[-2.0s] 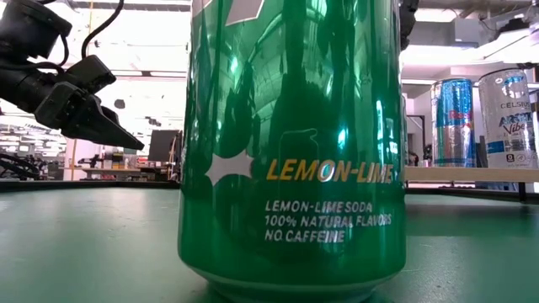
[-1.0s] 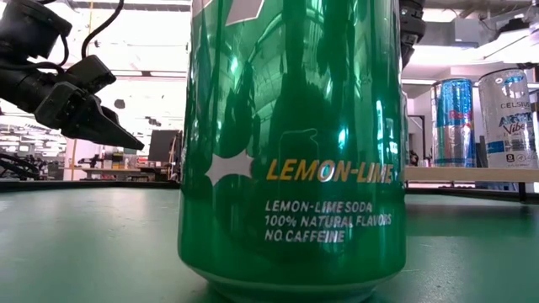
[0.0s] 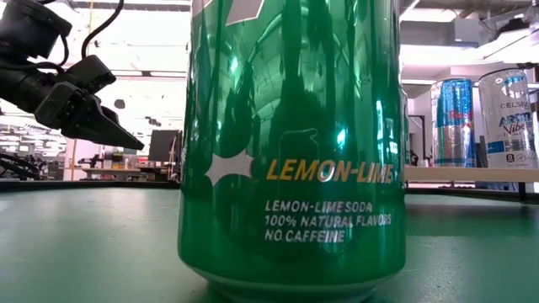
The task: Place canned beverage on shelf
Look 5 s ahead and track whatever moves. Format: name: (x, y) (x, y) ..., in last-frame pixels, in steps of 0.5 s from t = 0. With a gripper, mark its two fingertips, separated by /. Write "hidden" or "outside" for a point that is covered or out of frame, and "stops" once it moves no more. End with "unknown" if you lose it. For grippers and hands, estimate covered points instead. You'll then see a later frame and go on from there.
green Sprite can: (292, 105) (292, 105) (292, 105) (292, 105) (292, 105) (292, 105) (293, 105) (294, 105) (297, 105) (299, 105) (310, 83)
robot's right gripper: outside outside outside outside outside outside outside outside/(277, 11) outside/(278, 24) outside/(283, 13) outside/(292, 9)

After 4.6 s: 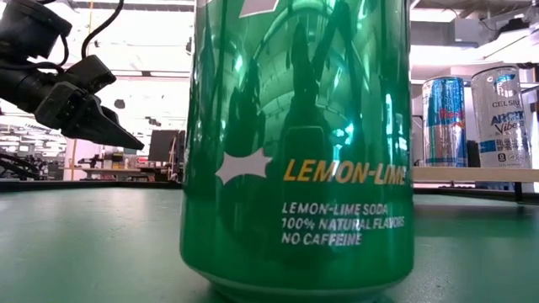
green Sprite can: (300, 105) (312, 77) (376, 0) (517, 122) (537, 126) (537, 126) (537, 126) (537, 126) (536, 126) (519, 97) (468, 86)
robot's right gripper: outside/(282, 17) outside outside outside outside outside/(497, 12) outside/(465, 42) outside/(467, 65) outside/(469, 108) outside/(471, 92) (471, 9)/(425, 35)

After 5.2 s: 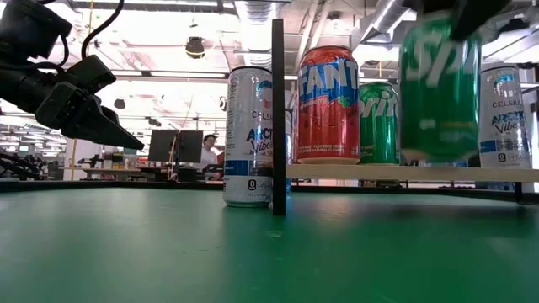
green Sprite can: (440, 88) (415, 102) (416, 103) stops
robot's right gripper: (441, 54)/(408, 67) (411, 72)/(390, 84) (424, 77)/(396, 90) (418, 80)/(394, 90) (416, 71)/(393, 82) (397, 19)/(379, 40) outside/(368, 13) (342, 18)/(336, 28) (283, 73)/(292, 82) (270, 110)/(285, 116) (269, 110)/(282, 114)

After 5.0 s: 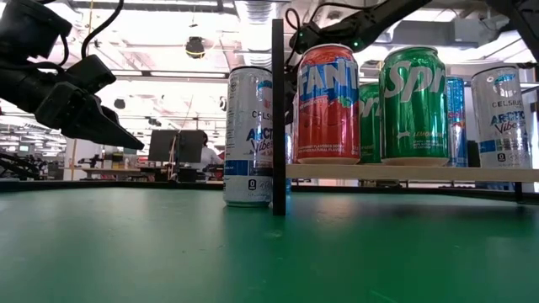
blue and silver Red Bull can: (280, 163) (280, 163) (280, 163) (280, 163) (280, 163) (280, 163) (280, 163) (282, 158) (288, 135) hidden hidden
robot's right gripper: (269, 110)/(282, 114) (270, 112)/(285, 117) (268, 111)/(284, 116) (268, 110)/(283, 116) (269, 117)/(285, 122) (270, 121)/(288, 125) (268, 131)/(286, 134) (273, 131)/(285, 133) (273, 86)/(283, 90) outside outside

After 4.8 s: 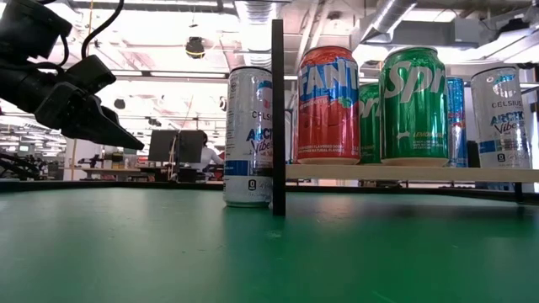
blue and silver Red Bull can: hidden hidden (510, 77) (502, 101) (497, 104) stops
robot's right gripper: outside outside/(484, 8) (486, 38)/(472, 51) (478, 64)/(471, 71) (474, 64)/(468, 73) (467, 65)/(463, 74) (466, 62)/(462, 73) (470, 64)/(465, 75) (471, 63)/(464, 76) (470, 2)/(452, 28) outside

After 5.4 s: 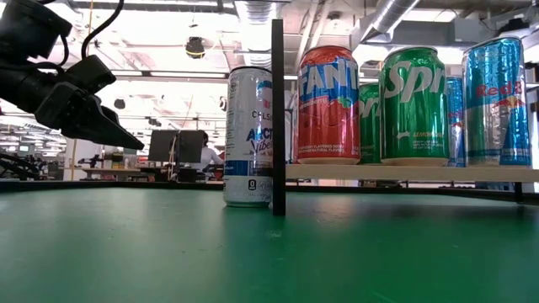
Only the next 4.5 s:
robot's left gripper: (143, 146)/(135, 144) (143, 146)/(135, 144) (143, 146)/(135, 144) (143, 146)/(135, 144) (143, 146)/(135, 144) (146, 137)/(149, 102) (138, 154)/(154, 121) (187, 44)/(180, 0) (231, 68)/(223, 45) (237, 69)/(234, 46)

